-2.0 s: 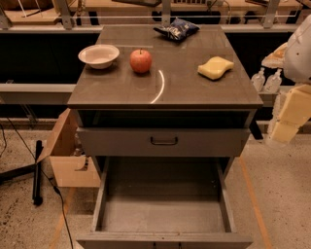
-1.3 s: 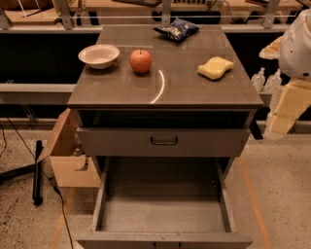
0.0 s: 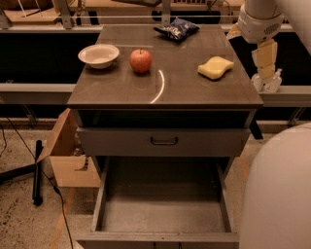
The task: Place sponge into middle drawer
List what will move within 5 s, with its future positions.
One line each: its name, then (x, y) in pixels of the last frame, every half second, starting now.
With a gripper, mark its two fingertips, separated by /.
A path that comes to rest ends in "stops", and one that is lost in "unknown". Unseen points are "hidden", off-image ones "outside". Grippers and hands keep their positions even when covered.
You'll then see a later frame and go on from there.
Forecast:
robot gripper: (227, 38)/(267, 81) (228, 37)/(268, 81) (226, 36)/(269, 79) (220, 37)/(263, 80) (212, 37)/(254, 80) (210, 40)/(251, 81) (208, 42)/(249, 82) (204, 45)/(244, 82) (199, 45)/(240, 80) (196, 48)/(236, 80) (196, 54)/(234, 82)

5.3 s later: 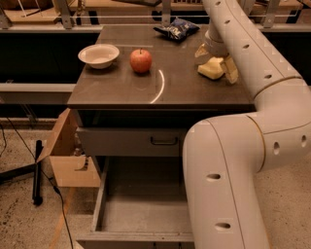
yellow sponge: (215, 68) (216, 68) (219, 70) (220, 69) (224, 67) (224, 64) (224, 71) (223, 85) (220, 107) (220, 120) (218, 139)
robot gripper: (196, 57)/(232, 83) (204, 63)/(230, 82) (210, 64)/(226, 78) (212, 63)/(228, 78) (218, 61)/(231, 75) (219, 60)/(230, 75) (220, 66)/(230, 82) (220, 80)/(228, 97) (218, 102)/(225, 120) (219, 114)/(225, 133) (216, 133)/(222, 152)

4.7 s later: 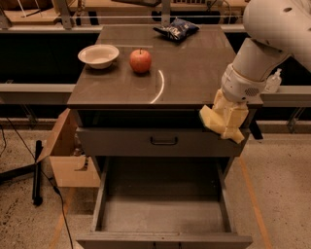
yellow sponge: (221, 124) (217, 147) (209, 162) (200, 173) (194, 184) (192, 192) (189, 193) (178, 195) (167, 196) (159, 198) (157, 197)
robot gripper: (219, 118)/(225, 137) (215, 141)/(220, 160) (206, 154)/(210, 174) (197, 164)/(199, 185) (191, 176)/(193, 196) (190, 184)/(190, 204) (188, 185)/(187, 205) (177, 187)/(177, 207) (165, 188)/(166, 208) (157, 190)/(158, 210) (155, 189)/(156, 210)

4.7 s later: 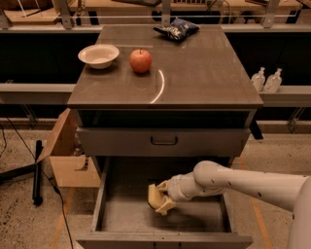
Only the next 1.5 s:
yellow sponge: (157, 199) (157, 197) (151, 205) (150, 205)
robot gripper: (156, 191)/(157, 211) (154, 188)/(155, 209) (159, 176)/(160, 216) (168, 181)/(167, 200)

